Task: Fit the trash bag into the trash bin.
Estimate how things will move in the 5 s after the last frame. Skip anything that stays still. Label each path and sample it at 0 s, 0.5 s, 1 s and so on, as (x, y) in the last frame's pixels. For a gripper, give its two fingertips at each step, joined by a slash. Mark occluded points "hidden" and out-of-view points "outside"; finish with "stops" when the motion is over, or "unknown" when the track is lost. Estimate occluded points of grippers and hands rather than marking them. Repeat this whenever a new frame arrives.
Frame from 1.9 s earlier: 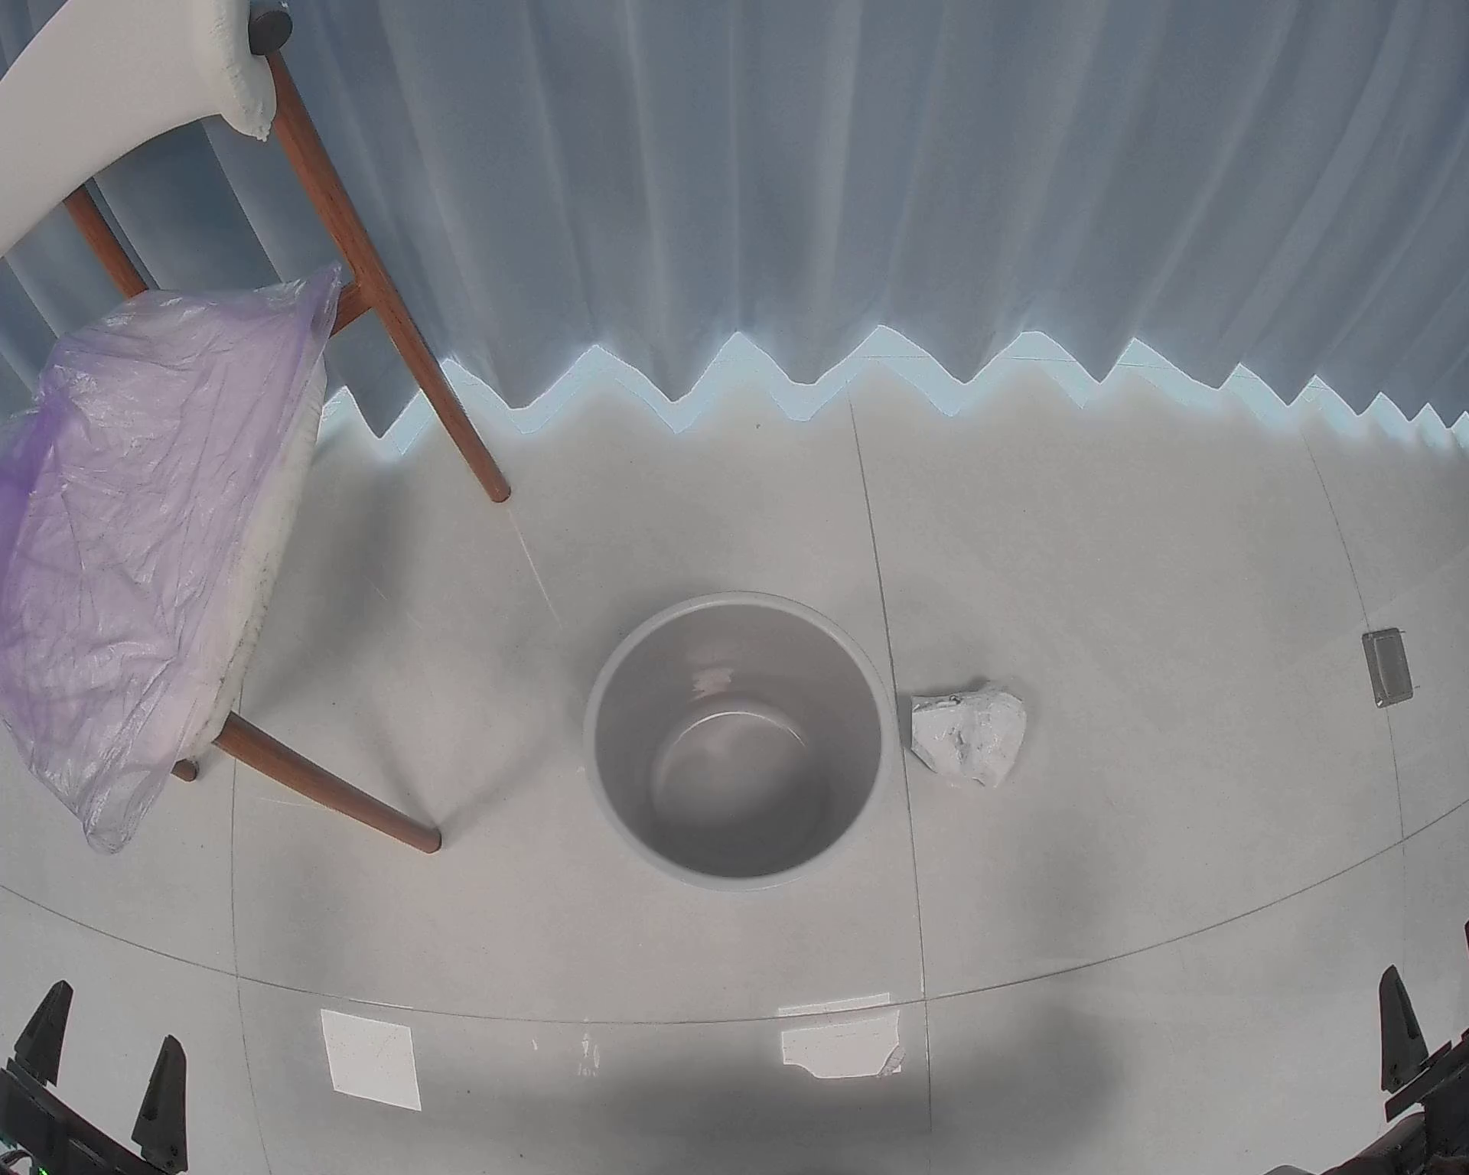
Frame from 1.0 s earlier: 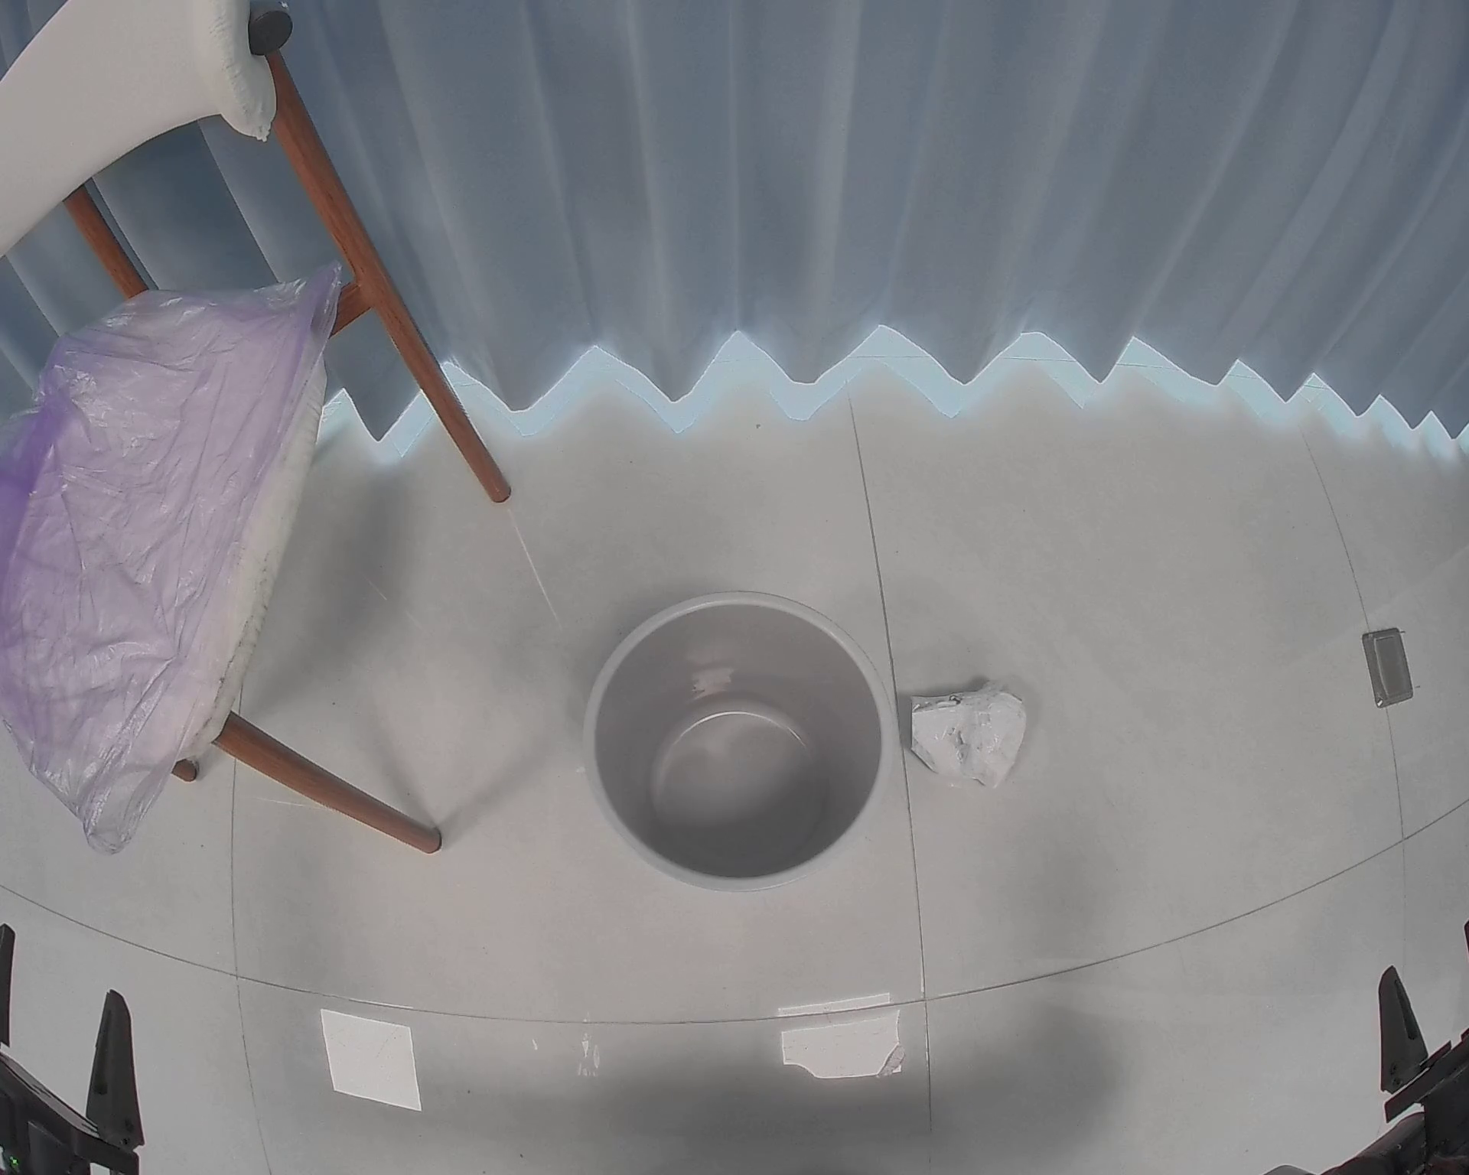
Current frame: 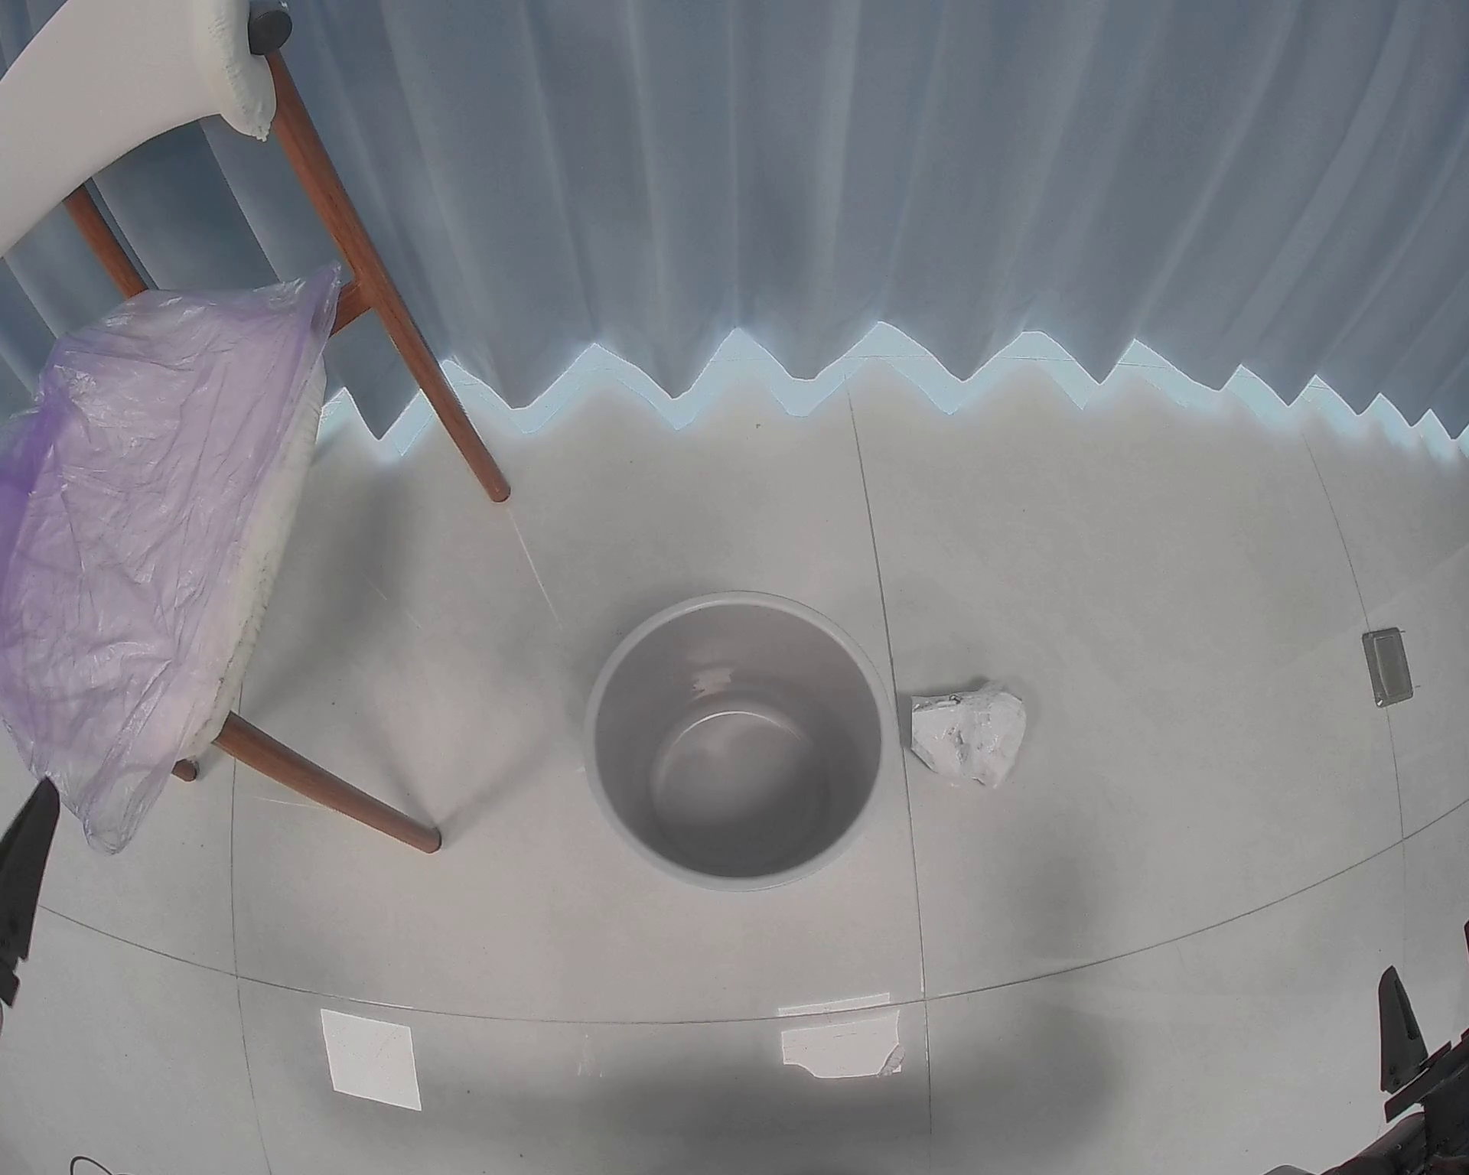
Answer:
purple plastic trash bag: (142, 528) (142, 528) (142, 528) (142, 528) (145, 528) (146, 531) (141, 532) (131, 532) (122, 532) (236, 575) (349, 617)
robot's left gripper: outside/(49, 787) (25, 546)/(122, 564) (126, 482)/(235, 526) (179, 434)/(291, 480) (202, 456)/(310, 497) (242, 495)/(249, 497) (237, 476)/(243, 476) (186, 447)/(191, 444) (141, 445)/(145, 440) (212, 415)/(214, 410) (381, 462)/(383, 462)

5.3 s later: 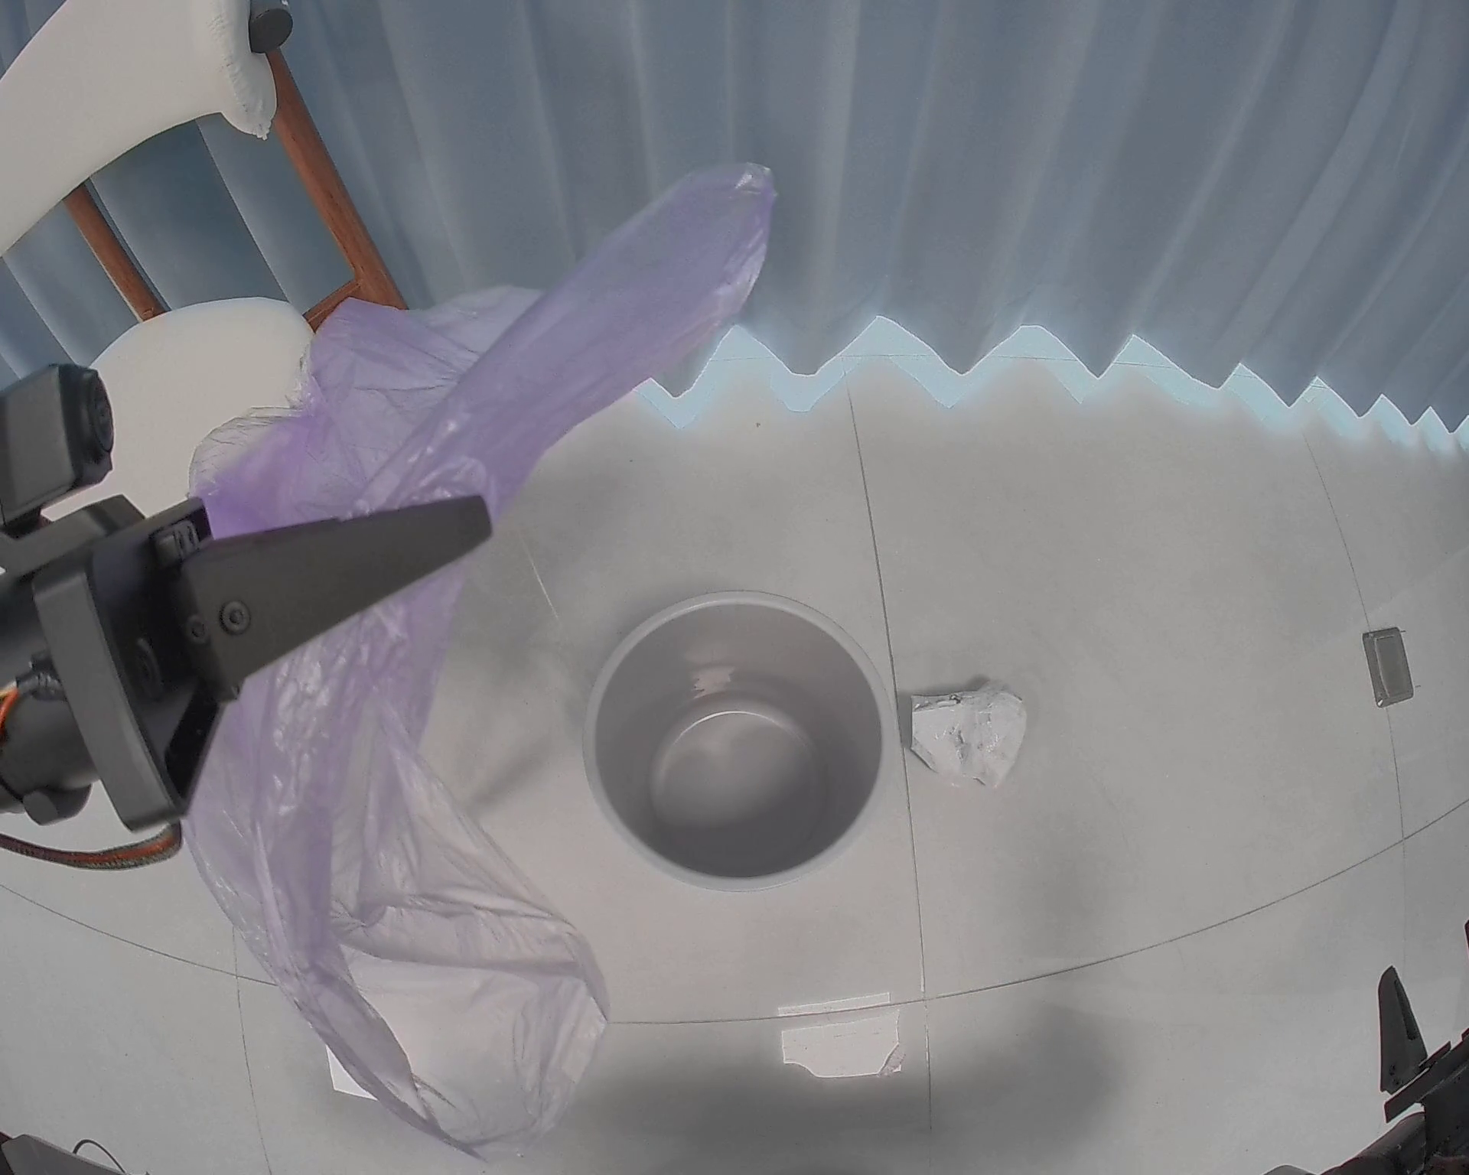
purple plastic trash bag: (418, 643) (538, 655) (652, 661) (679, 726) (705, 733) (736, 706) (755, 676) (746, 663) (716, 657) stops
robot's left gripper: (475, 517)/(479, 520) (664, 554)/(671, 561) (699, 602)/(707, 610) (678, 616)/(685, 622) (758, 656)/(766, 664) (752, 498)/(760, 502) (814, 457)/(822, 460) (796, 445)/(804, 448) (789, 424)/(798, 427) stops
robot's right gripper: (1390, 975)/(1467, 930) (1390, 976)/(1467, 930) (1390, 975)/(1467, 930) (1390, 975)/(1467, 930) (1390, 975)/(1467, 930) (1390, 975)/(1467, 930) (1395, 970)/(1467, 932) (1366, 942)/(1417, 899) (1206, 1001)/(1245, 950) (1073, 1021)/(1117, 966) (869, 1072)/(922, 985)

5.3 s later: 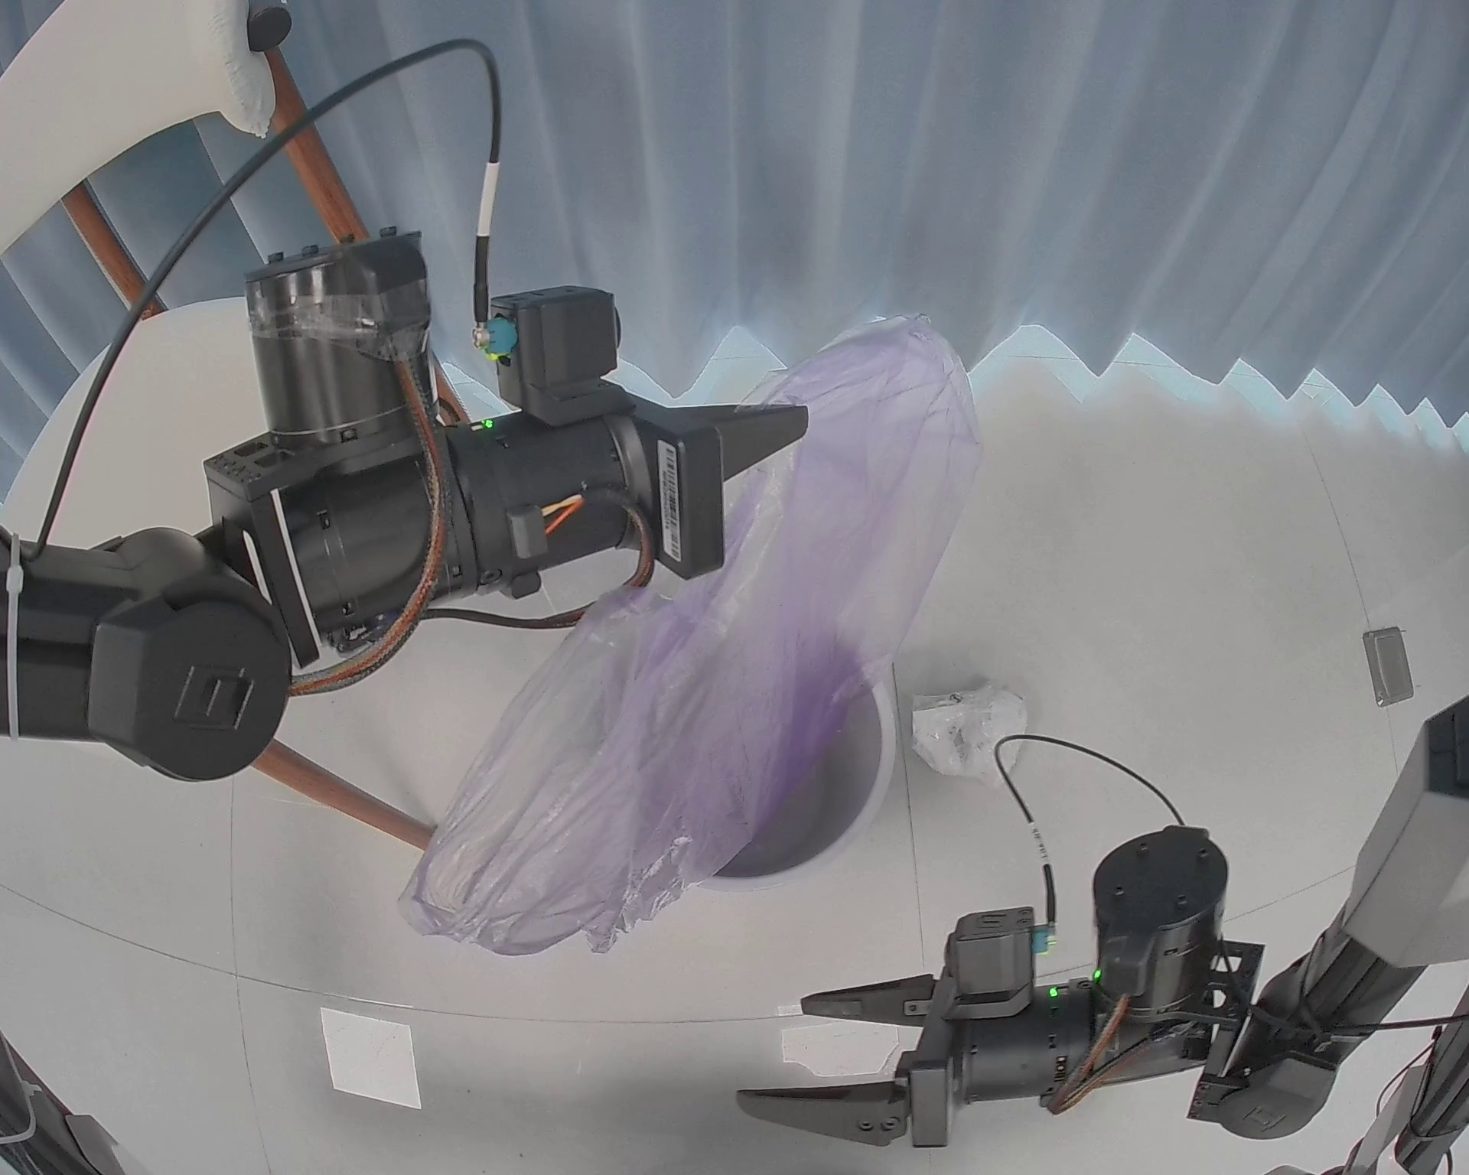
purple plastic trash bag: (707, 654) (705, 654) (718, 652) (735, 650) (758, 632) (738, 649) (735, 662) (743, 671) (743, 670) (737, 663) (725, 654)
robot's left gripper: (793, 418)/(801, 421) (795, 418)/(803, 422) (807, 421)/(815, 424) (805, 418)/(814, 422) (801, 437)/(809, 440) (795, 491)/(803, 495) (793, 528)/(801, 531) (782, 562)/(790, 566) (777, 570)/(785, 574) (765, 550)/(774, 554) (758, 539)/(766, 542)
robot's right gripper: (752, 1101)/(815, 1012) (613, 1067)/(618, 1062) (509, 1016)/(515, 1013) (558, 834)/(564, 834) (672, 696)/(677, 698) (609, 775)/(615, 775) (698, 945)/(705, 945) (991, 862)/(996, 863) (1082, 676)/(1087, 677) (1007, 561)/(1011, 560) (877, 601)/(881, 598)

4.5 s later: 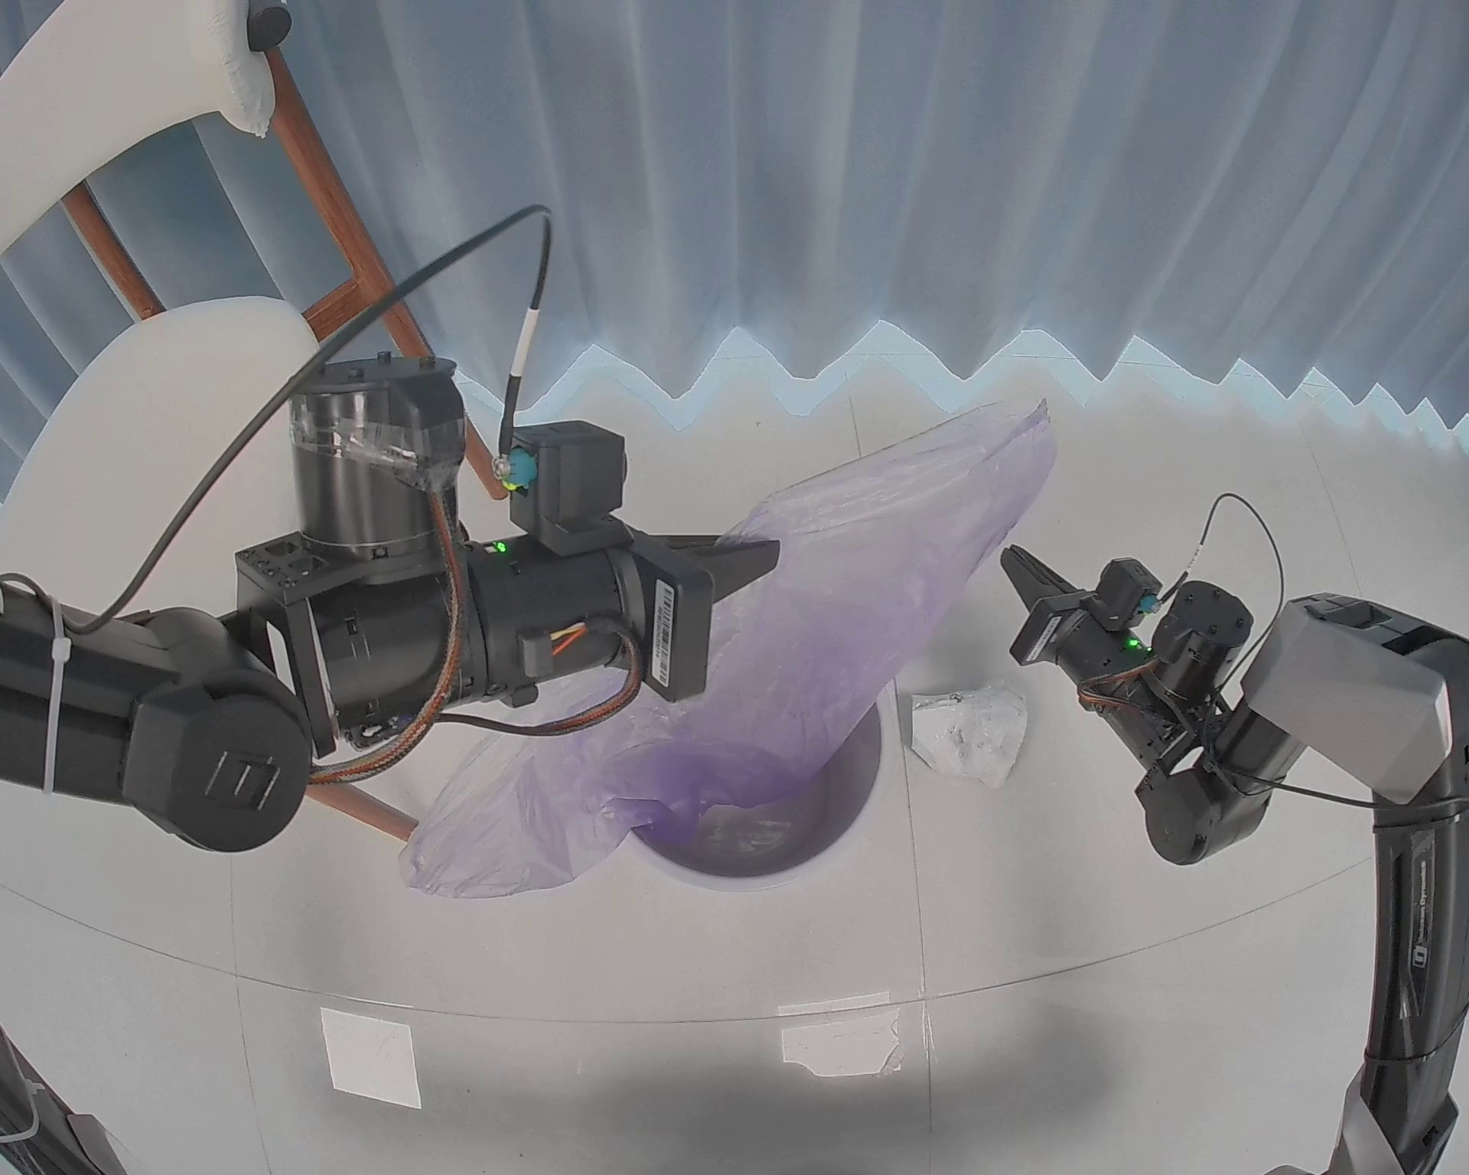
purple plastic trash bag: (737, 663) (725, 654) (693, 684) (729, 671) (740, 677) (747, 710) (767, 748) (775, 757) stops
robot's left gripper: (765, 550)/(774, 554) (758, 539)/(766, 542) (758, 543)/(766, 547) (758, 551)/(766, 555) (756, 564)/(764, 568) (720, 639)/(728, 645) (762, 735)/(769, 742) (779, 747)/(786, 755) (797, 757)/(804, 764) (789, 752)/(796, 759) (759, 724)/(767, 730)
robot's right gripper: (1007, 561)/(1011, 560) (877, 601)/(881, 598) (715, 709)/(719, 704) (806, 673)/(810, 670) (1008, 606)/(1013, 607) (1035, 647)/(1038, 651) (1044, 730)/(1048, 740) (1005, 650)/(1048, 766) (988, 633)/(1045, 748) (970, 666)/(1035, 774) (928, 724)/(1007, 827)

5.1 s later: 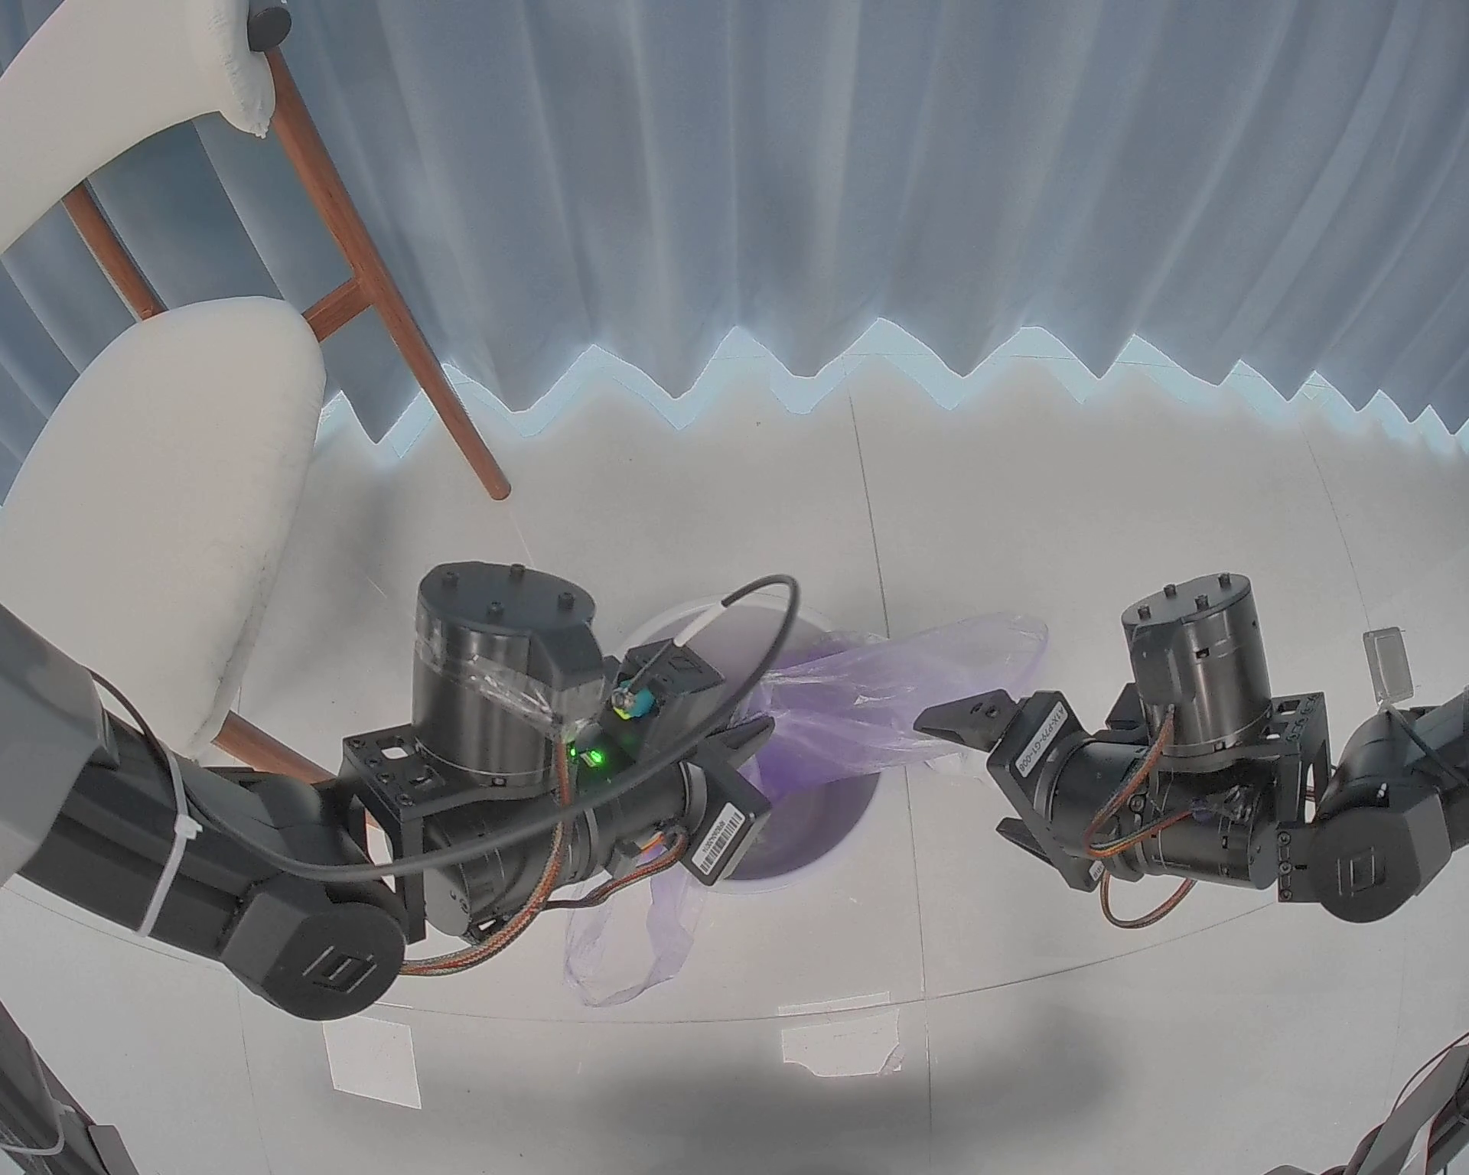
purple plastic trash bag: (774, 764) (768, 762) (767, 759) (776, 756) (776, 760) (776, 760) (775, 759) (774, 758) (774, 748) (776, 721) (775, 694)
robot's left gripper: (758, 721)/(766, 727) (763, 718)/(770, 724) (757, 738)/(781, 759) (626, 696)/(763, 779) (502, 704)/(610, 713) (455, 666)/(530, 649) (490, 750)/(592, 789) (537, 743)/(637, 813) (635, 784)/(640, 786) (669, 716)/(674, 715) (680, 685)/(686, 683)
robot's right gripper: (926, 730)/(1005, 831) (898, 700)/(954, 773) (911, 695)/(916, 701) (912, 668)/(917, 674) (918, 667)/(923, 672) (928, 664)/(932, 669) (935, 672)/(940, 677) (932, 670)/(938, 675) (931, 658)/(936, 663) (933, 605)/(939, 607) (875, 544)/(880, 544)

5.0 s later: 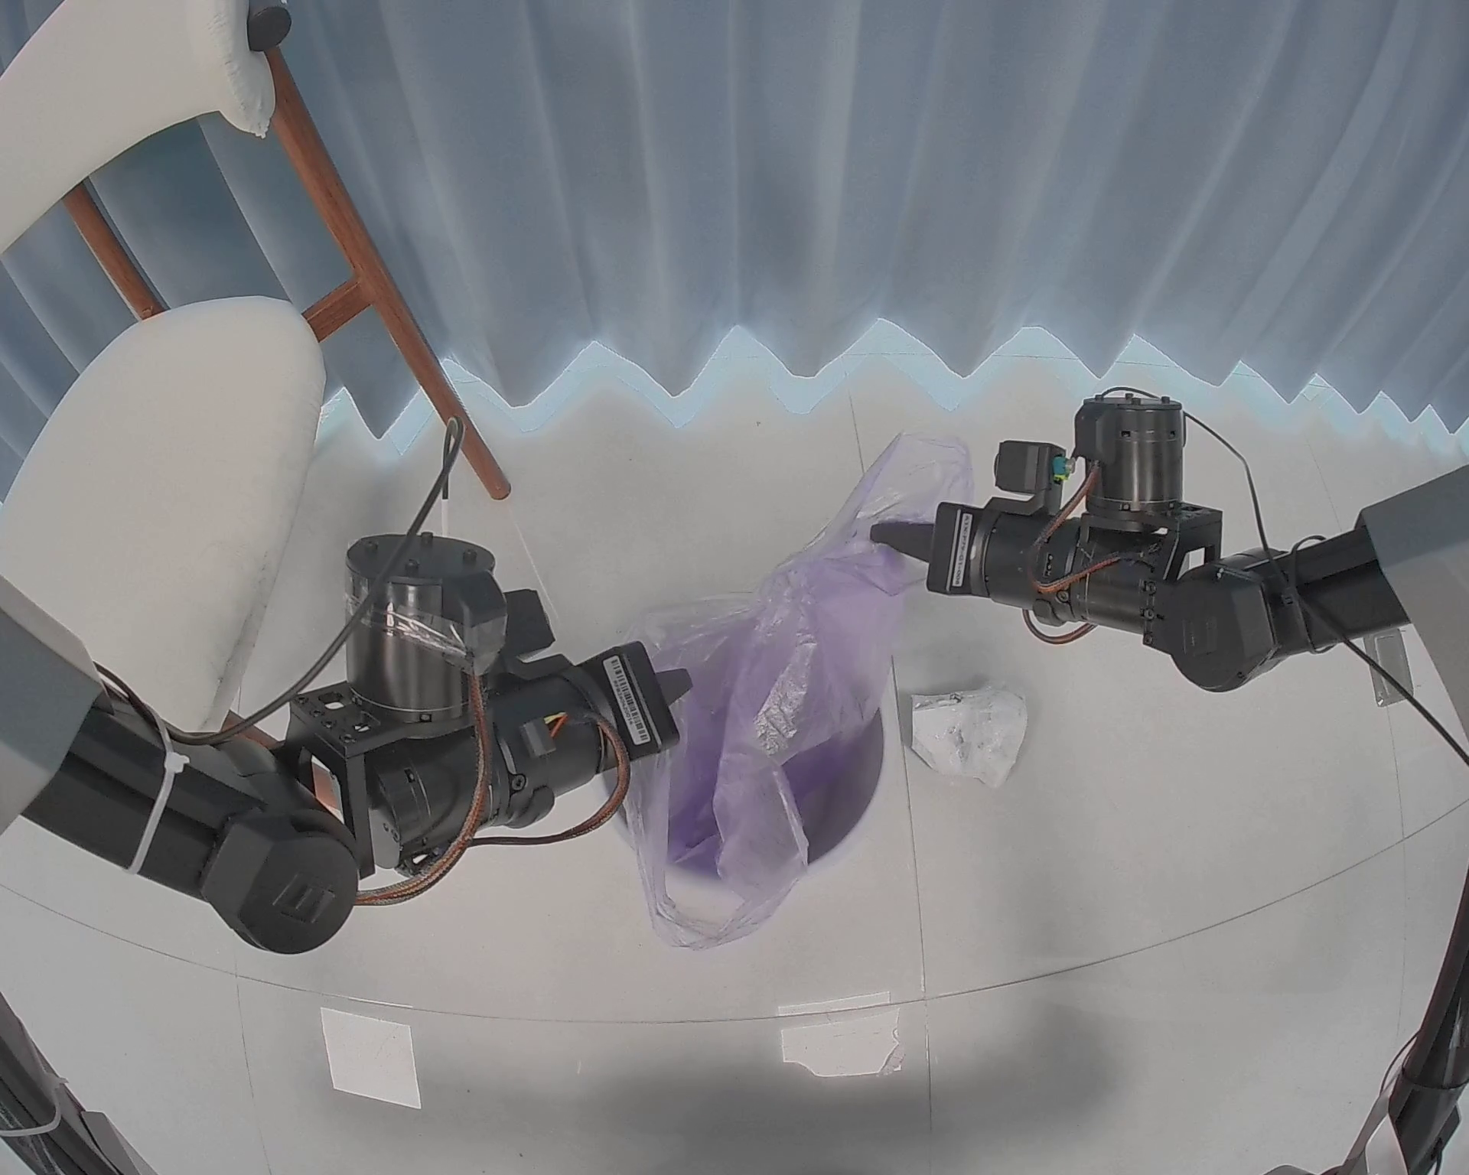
purple plastic trash bag: (778, 693) (761, 698) (766, 693) (772, 697) (777, 702) (780, 705) (780, 705) (777, 700) (764, 694) (743, 713) (745, 705)
robot's left gripper: (681, 686)/(687, 683) (587, 652)/(592, 649) (562, 650)/(567, 647) (596, 656)/(601, 653) (597, 637)/(603, 634) (609, 615)/(615, 613) (603, 607)/(609, 604) (602, 605)/(607, 602) (589, 602)/(594, 599) (545, 715)/(551, 713) (581, 798)/(586, 796)
robot's right gripper: (879, 540)/(884, 540) (905, 602)/(909, 602) (973, 629)/(977, 628) (953, 617)/(964, 622) (961, 539)/(1007, 646) (960, 712)/(1043, 835) (883, 662)/(966, 786) (879, 610)/(952, 729) (861, 705)/(874, 723) (887, 641)/(893, 645) (802, 591)/(808, 595)

